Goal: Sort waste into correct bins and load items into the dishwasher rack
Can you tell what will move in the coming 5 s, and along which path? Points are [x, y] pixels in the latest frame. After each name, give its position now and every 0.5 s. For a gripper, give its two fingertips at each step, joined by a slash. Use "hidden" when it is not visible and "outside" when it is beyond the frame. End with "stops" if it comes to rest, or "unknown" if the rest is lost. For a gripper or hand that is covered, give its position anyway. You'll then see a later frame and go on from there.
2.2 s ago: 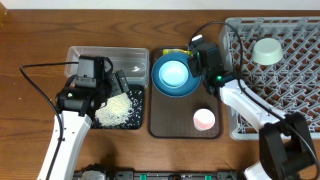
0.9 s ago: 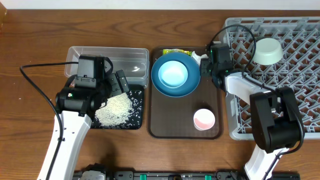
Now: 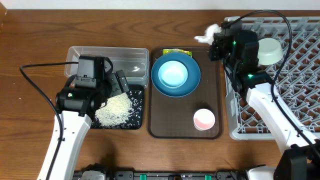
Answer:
crumpled white napkin: [209, 35] [178, 37] [148, 48] [130, 65] [131, 66] [132, 68] [134, 64] [141, 62] [151, 64] [161, 66] [168, 67]
robot's left gripper: [100, 88]/[124, 80] [100, 88]/[124, 80] [100, 87]/[124, 80] [96, 86]/[121, 78] [96, 86]/[121, 78] [96, 86]/[121, 78] [96, 86]/[121, 78] [96, 86]/[121, 78] [121, 78]/[143, 74] [153, 71]/[164, 76] [158, 72]/[164, 77]
robot's right gripper: [213, 35]/[213, 35] [181, 38]/[181, 38] [152, 50]/[152, 50] [130, 66]/[136, 60] [128, 66]/[138, 54] [127, 83]/[135, 68] [122, 76]/[131, 56] [144, 73]/[152, 55] [167, 68]/[170, 51] [170, 71]/[169, 54] [170, 70]/[169, 53]

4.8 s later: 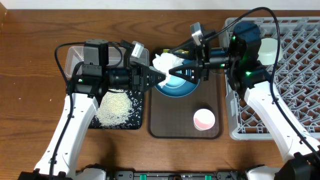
crumpled white napkin: [166, 66] [169, 68] [157, 70] [127, 62] [118, 60] [120, 64] stops
robot's left gripper: [156, 71]/[165, 77] [161, 74]/[161, 74] [153, 77]/[153, 77] [123, 67]/[124, 67] [101, 70]/[119, 62] [100, 67]/[119, 60] [101, 81]/[121, 73] stops
robot's right gripper: [170, 71]/[169, 55] [170, 71]/[169, 54] [172, 71]/[170, 54] [180, 66]/[178, 46] [182, 65]/[181, 44] [185, 60]/[187, 45] [193, 56]/[212, 52] [175, 67]/[195, 58] [224, 50]/[226, 50] [264, 47]/[265, 47] [276, 51]/[277, 51]

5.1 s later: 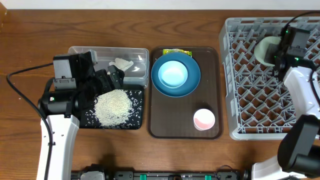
light blue bowl: [173, 74] [173, 74] [173, 74] [173, 74] [173, 74] [173, 74] [174, 73] [176, 69] [215, 43] [280, 34] [303, 33]
robot's right gripper: [280, 54]/[280, 54] [285, 46]/[290, 47] [254, 44]/[257, 45] [182, 61]/[190, 56] [159, 82]/[165, 74] [164, 84]/[168, 80] [167, 83]/[167, 83] [168, 76]/[168, 76] [212, 47]/[212, 47] [285, 33]/[285, 33] [308, 27]/[308, 27]

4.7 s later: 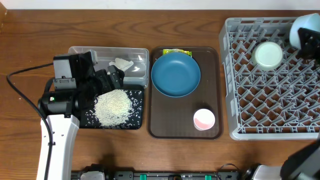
light blue bowl: [306, 31] [302, 35] [298, 39] [303, 46] [301, 44] [308, 48] [311, 58] [311, 62] stops
robot's right gripper: [301, 29]/[301, 29] [304, 33]/[304, 33] [305, 37]/[305, 37] [314, 42]/[314, 42] [307, 39]/[307, 39] outside/[319, 49] outside outside [310, 22]/[310, 24] [205, 31]/[213, 32] [176, 59]/[189, 53]

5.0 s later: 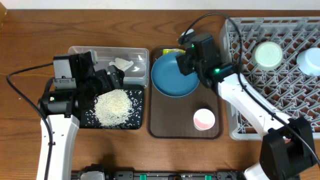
dark blue plate: [175, 74] [175, 74] [175, 74] [175, 74] [175, 74] [175, 74] [175, 74] [176, 75] [183, 77] [194, 77] [216, 68]
robot's right gripper: [176, 59]/[189, 53] [166, 73]/[178, 66] [171, 73]/[176, 71] [178, 72]/[181, 71] [184, 72]/[192, 70] [168, 81]/[177, 77] [160, 90]/[169, 85] [163, 98]/[171, 91] [171, 99]/[173, 97] [175, 93]/[175, 93] [199, 71]/[199, 71]

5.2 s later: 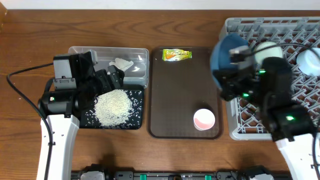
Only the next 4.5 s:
dark blue plate: [230, 63] [238, 78] [254, 80] [269, 82] [276, 83] [276, 82] [259, 78] [267, 77] [282, 80] [283, 79]
robot's right gripper: [216, 73]/[216, 73] [234, 76]/[234, 76] [254, 79]/[254, 79] [277, 80]/[277, 80] [289, 82]/[289, 82] [281, 79]/[281, 79] [264, 76]/[264, 76] [272, 79]/[272, 79] [291, 83]/[288, 86] [304, 77]/[302, 79]

